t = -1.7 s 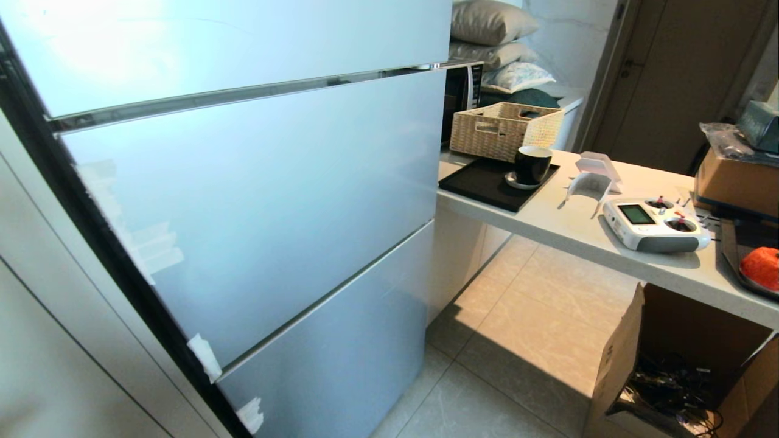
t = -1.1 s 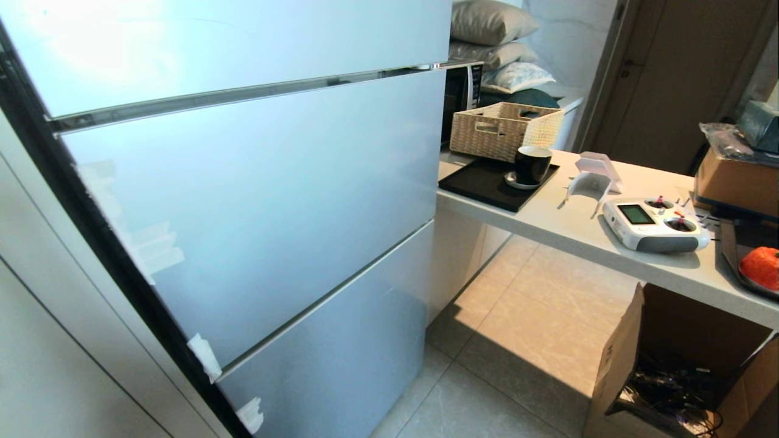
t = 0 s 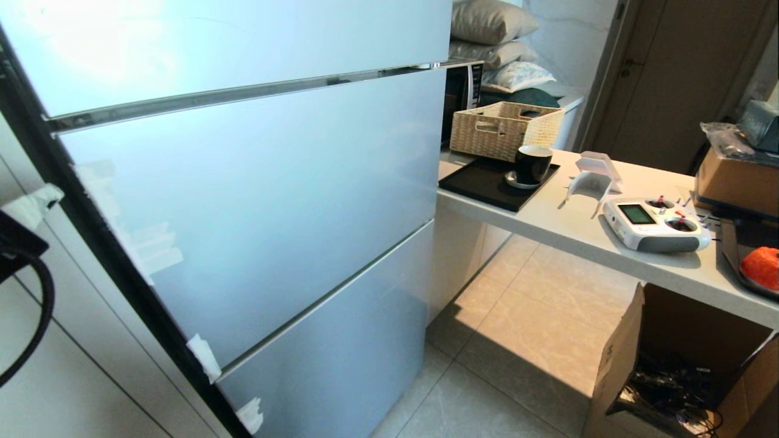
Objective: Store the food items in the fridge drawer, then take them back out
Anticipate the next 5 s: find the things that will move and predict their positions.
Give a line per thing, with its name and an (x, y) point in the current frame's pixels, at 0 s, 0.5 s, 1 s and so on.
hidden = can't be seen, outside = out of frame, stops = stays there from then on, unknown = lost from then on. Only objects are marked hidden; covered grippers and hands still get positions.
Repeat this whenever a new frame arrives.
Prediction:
silver middle fridge door: (280, 195) (280, 195) (280, 195) (282, 197) (288, 204) (296, 215) (437, 223) (579, 229) (592, 193) (592, 185) (592, 192)
robot's left gripper: (23, 191) (67, 180) (93, 196) (102, 215) (112, 220) (141, 238) (98, 318) (13, 370) outside outside outside

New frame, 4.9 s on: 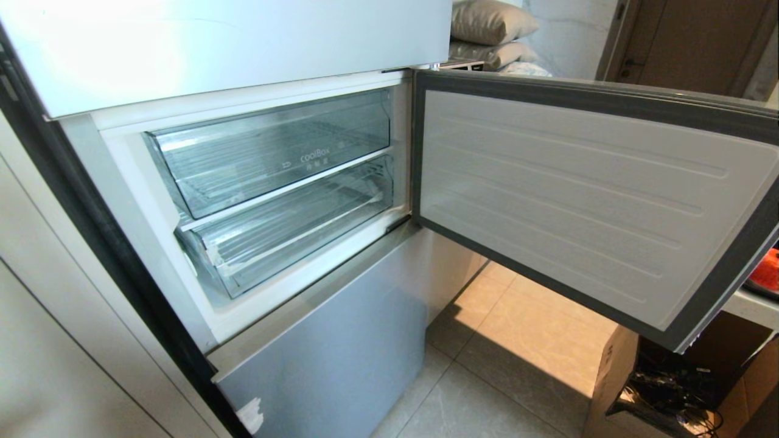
silver middle fridge door: (592, 191) (592, 195) (591, 198) (590, 198) (631, 201) (707, 206) (767, 234) (777, 280) stops
clear plastic drawer with tape: (288, 223) (288, 223) (288, 223) (288, 223) (347, 219) (455, 212) (562, 222) (621, 231) stops
robot's right gripper: outside outside outside outside outside outside outside outside outside (755, 402) (646, 340)

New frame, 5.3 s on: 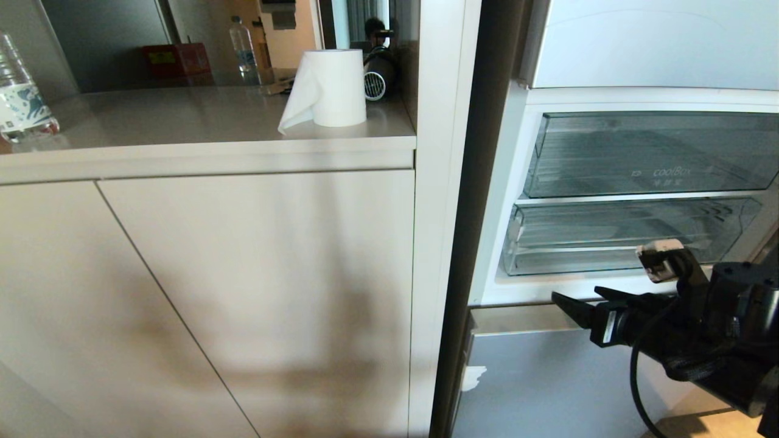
clear plastic drawer with tape: (621, 231) (621, 231) (621, 231) (621, 231) (621, 231) (627, 239) (637, 249) (643, 255) stops
robot's right gripper: (590, 296) (561, 257) (547, 240) (538, 236) (518, 232) (510, 235) (524, 251) (556, 284) (616, 298) (688, 210) (660, 204)

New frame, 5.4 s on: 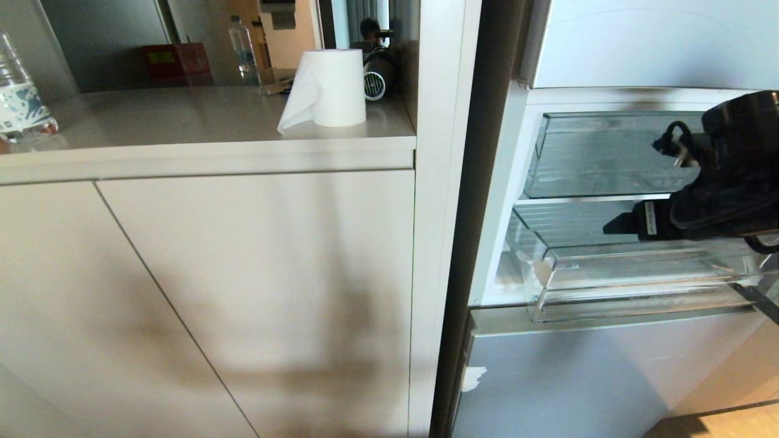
silver middle fridge door: (777, 280) (777, 280) (777, 280) (777, 280) (777, 280) (777, 280) (777, 280) (777, 280) (774, 274) (758, 228) (694, 207)
clear plastic drawer with tape: (643, 255) (651, 267) (659, 278) (663, 282) (663, 282) (663, 282) (663, 282) (663, 282) (654, 280) (581, 261) (465, 246)
robot's right gripper: (648, 223) (642, 255) (681, 269) (684, 249) (744, 220) outside stops

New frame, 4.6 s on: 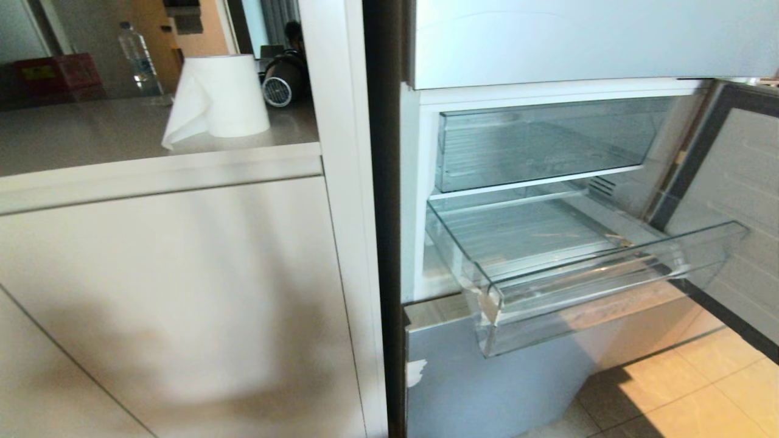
silver middle fridge door: (755, 219) (686, 206) (651, 201) stops
clear plastic drawer with tape: (566, 257) (452, 246) (396, 247) stops

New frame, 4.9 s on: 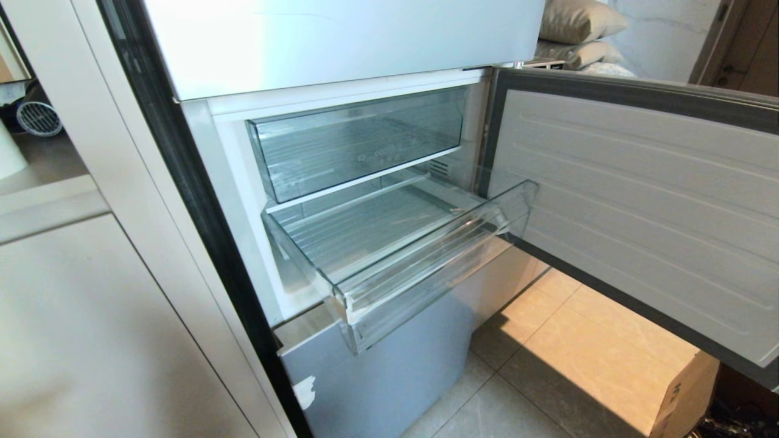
silver middle fridge door: (651, 201) (651, 201) (651, 201) (651, 201) (651, 201) (651, 201) (651, 201) (668, 203) (723, 215) (764, 229) (769, 231)
clear plastic drawer with tape: (396, 247) (396, 247) (396, 247) (396, 247) (396, 247) (396, 247) (396, 247) (422, 245) (517, 251) (598, 264) (611, 266)
red-orange fruit: hidden hidden hidden hidden hidden (755, 436) (763, 436) (768, 437) (768, 437) (768, 437) (773, 390)

